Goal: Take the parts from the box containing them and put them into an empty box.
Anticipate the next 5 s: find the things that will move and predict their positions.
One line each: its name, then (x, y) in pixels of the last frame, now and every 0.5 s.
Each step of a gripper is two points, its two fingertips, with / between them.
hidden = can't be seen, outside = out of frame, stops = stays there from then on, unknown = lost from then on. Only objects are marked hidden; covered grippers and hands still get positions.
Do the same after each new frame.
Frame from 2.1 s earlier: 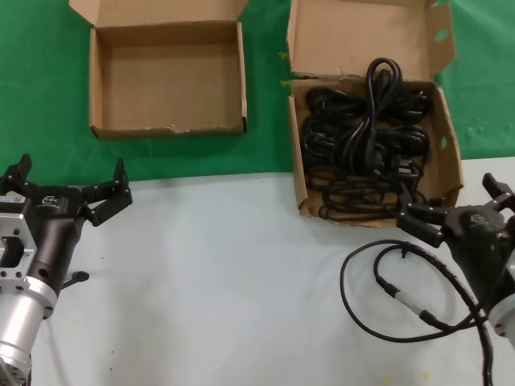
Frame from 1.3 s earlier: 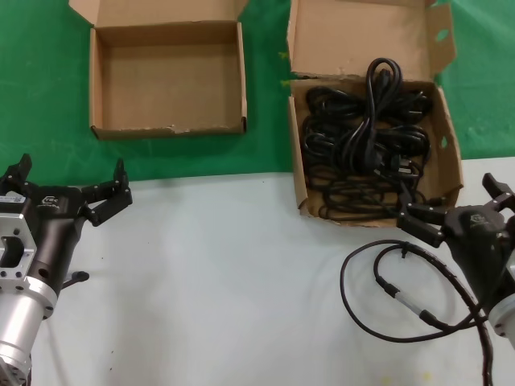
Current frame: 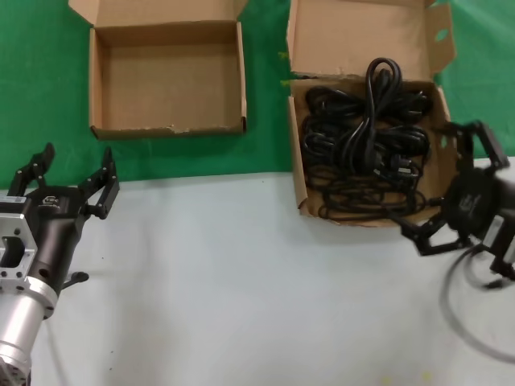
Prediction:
bundled black power cable: (369, 119) (369, 119) (369, 119) (369, 119) (369, 117) (370, 114) (338, 86) (252, 27) (197, 60) (188, 89) (188, 89)
robot's left gripper: (48, 147)/(107, 150) (63, 144)/(95, 146) (75, 143)/(84, 144) stops
robot's right gripper: (391, 213)/(429, 125) (407, 171)/(378, 98) (399, 157)/(355, 101) (387, 150)/(351, 109) (378, 147)/(357, 123) (370, 136)/(362, 127) (358, 96)/(351, 86) (254, 30)/(246, 17) (196, 44)/(188, 30) (229, 10)/outside (273, 15)/outside

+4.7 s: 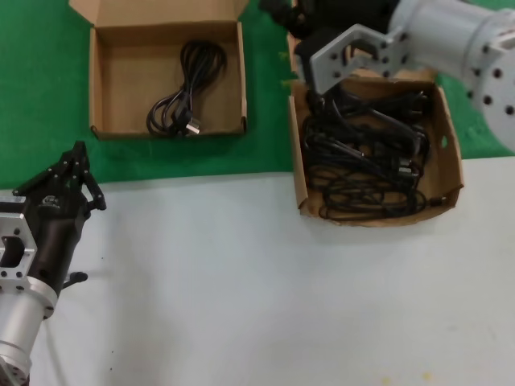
robot's left gripper: (77, 143)/(83, 144) (74, 144)/(84, 145) (60, 147)/(94, 148) (43, 152)/(105, 154) (28, 158)/(113, 161) (23, 162)/(114, 164) stops
robot's right gripper: outside (271, 34)/outside (273, 76)/outside (291, 101)/(350, 18) (328, 128)/(405, 72) (377, 165)/(460, 140) (395, 180)/(478, 165) stops

